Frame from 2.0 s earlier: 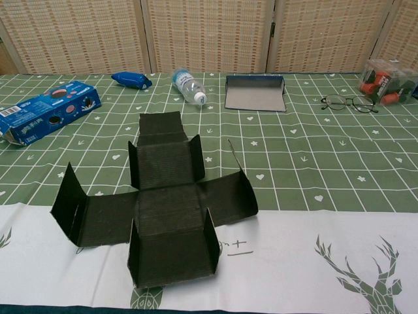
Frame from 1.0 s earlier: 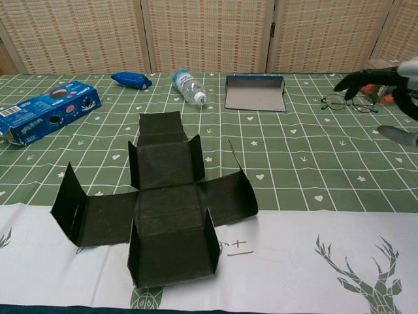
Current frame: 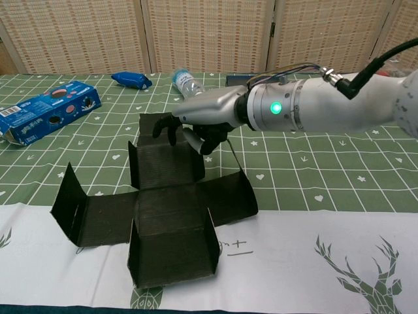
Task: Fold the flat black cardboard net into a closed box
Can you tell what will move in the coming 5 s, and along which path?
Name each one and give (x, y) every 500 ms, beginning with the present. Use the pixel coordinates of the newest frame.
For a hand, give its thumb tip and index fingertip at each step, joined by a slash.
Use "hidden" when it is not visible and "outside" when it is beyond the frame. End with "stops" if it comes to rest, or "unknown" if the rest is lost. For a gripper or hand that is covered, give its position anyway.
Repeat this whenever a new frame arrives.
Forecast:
black cardboard box: (163, 201) (187, 194) (210, 186) (210, 186) (210, 186) (210, 186) (201, 171) (199, 167) (199, 167) (199, 167) (207, 175)
right robot hand: (185, 131)/(173, 144) (236, 134)/(225, 151) (281, 138)/(263, 131) (275, 181)/(233, 136) (245, 213)/(192, 165) (205, 236)/(135, 192) (151, 213)/(91, 164) (174, 172)/(120, 113) (260, 164)/(234, 128) (260, 189)/(242, 164) (283, 177)/(259, 147)

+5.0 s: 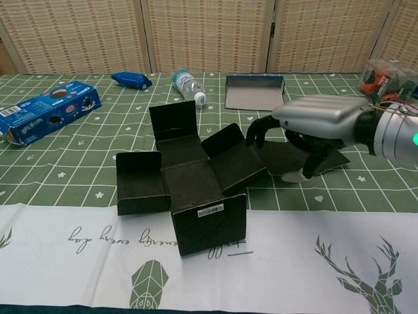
black cardboard box: (207, 175) (207, 175) (207, 175) (206, 175) (206, 175) (207, 177) (208, 176) (210, 178) (210, 183) (208, 192) (203, 199)
left robot hand: outside outside outside outside (15, 162)/(40, 122) (76, 186)/(117, 128) (104, 195)/(148, 136) (124, 193)/(167, 129) (138, 190)/(174, 114) (152, 192)/(170, 116) (153, 202)/(172, 135)
right robot hand: (283, 177)/(259, 147) (307, 179)/(272, 124) (291, 184)/(260, 135) (276, 181)/(257, 139) (275, 181)/(256, 137) (276, 184)/(258, 140) (276, 183)/(259, 139) (276, 184)/(258, 140) (271, 184)/(248, 141) (261, 185)/(226, 145) (249, 181)/(204, 148)

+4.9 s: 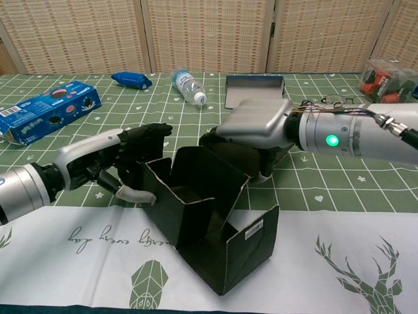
black cardboard box: (204, 198) (199, 202) (197, 201) (196, 197) (195, 194) (195, 196) (189, 189) (175, 162) (147, 128) (133, 104) (133, 102)
left robot hand: (154, 199)/(170, 132) (151, 214)/(176, 149) (154, 211)/(179, 150) (158, 210)/(180, 150) (161, 207)/(178, 150) (162, 217)/(171, 163) (158, 209)/(168, 156) (142, 178)/(150, 133) (112, 139)/(120, 103) (97, 108)/(106, 82) (99, 105)/(109, 80)
right robot hand: (251, 181)/(208, 147) (241, 181)/(187, 152) (243, 174)/(184, 149) (242, 169)/(183, 147) (237, 166)/(180, 144) (235, 160)/(167, 122) (234, 155)/(175, 111) (255, 134)/(203, 79) (282, 113)/(241, 43) (275, 120)/(240, 36) (232, 125)/(195, 30)

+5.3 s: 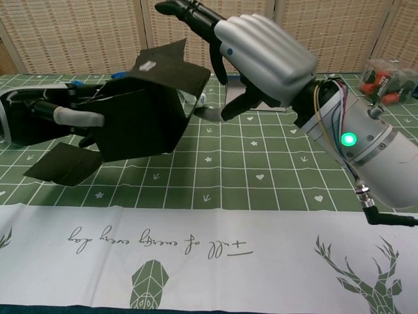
black cardboard box: (132, 111) (140, 132) (144, 158) (152, 175) (154, 175) (157, 174) (162, 173) (170, 167) (177, 162) (177, 162) (150, 163)
left robot hand: (103, 120)/(114, 90) (110, 149)/(122, 108) (123, 185)/(134, 134) (131, 206)/(140, 154) (132, 205)/(142, 152) (133, 205)/(143, 150) (135, 202)/(147, 149) (135, 195)/(150, 147) (122, 178)/(140, 130) (94, 153)/(109, 99) (71, 145)/(85, 90)
right robot hand: (195, 112)/(157, 7) (194, 128)/(143, 39) (200, 167)/(147, 111) (198, 196)/(152, 153) (194, 192)/(157, 165) (194, 191)/(157, 170) (197, 191)/(165, 179) (211, 185)/(173, 167) (249, 177)/(192, 133) (279, 182)/(225, 129) (250, 181)/(201, 133)

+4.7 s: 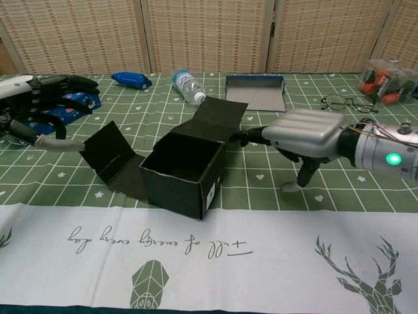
black cardboard box: (177, 162) (132, 164) (132, 164) (132, 164) (139, 146) (166, 78) (159, 69) (149, 86) (153, 117) (158, 145) (159, 158)
left robot hand: (84, 147)/(99, 92) (62, 145)/(76, 89) (64, 142)/(80, 85) (50, 137)/(65, 80) (31, 124)/(37, 60) (31, 124)/(18, 42) (71, 107)/(37, 16) (77, 98)/(63, 3) (97, 119)/(106, 39) (116, 147)/(142, 94) (120, 172)/(154, 140)
right robot hand: (281, 188)/(230, 139) (229, 176)/(182, 128) (224, 190)/(214, 137) (181, 197)/(179, 144) (174, 176)/(181, 127) (197, 115)/(218, 87) (193, 111)/(217, 91) (179, 134)/(206, 106) (174, 161)/(196, 121) (173, 183)/(189, 134) (174, 196)/(186, 143)

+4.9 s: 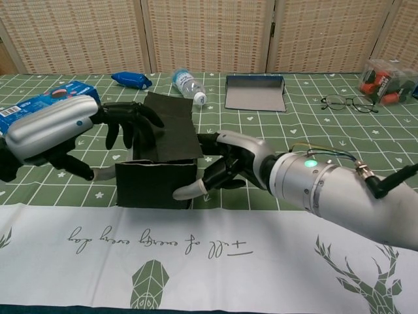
black cardboard box: (159, 158) (158, 160) (162, 151) (158, 150) (149, 158) (148, 164) (157, 157) (155, 171) (152, 177) stops
left robot hand: (120, 171)/(155, 143) (118, 179)/(152, 128) (110, 172)/(140, 116) (111, 178)/(143, 128) (112, 193)/(139, 146) (114, 202)/(137, 154) (108, 190)/(151, 131) (91, 162)/(119, 83) (81, 154)/(101, 75) (75, 181)/(92, 108) (96, 209)/(110, 138)
right robot hand: (174, 195)/(186, 143) (174, 199)/(187, 144) (185, 193)/(197, 140) (180, 193)/(192, 139) (170, 196)/(180, 140) (170, 201)/(179, 143) (178, 192)/(187, 138) (174, 211)/(183, 152) (181, 220)/(183, 155) (219, 161)/(216, 94) (257, 113)/(254, 47)

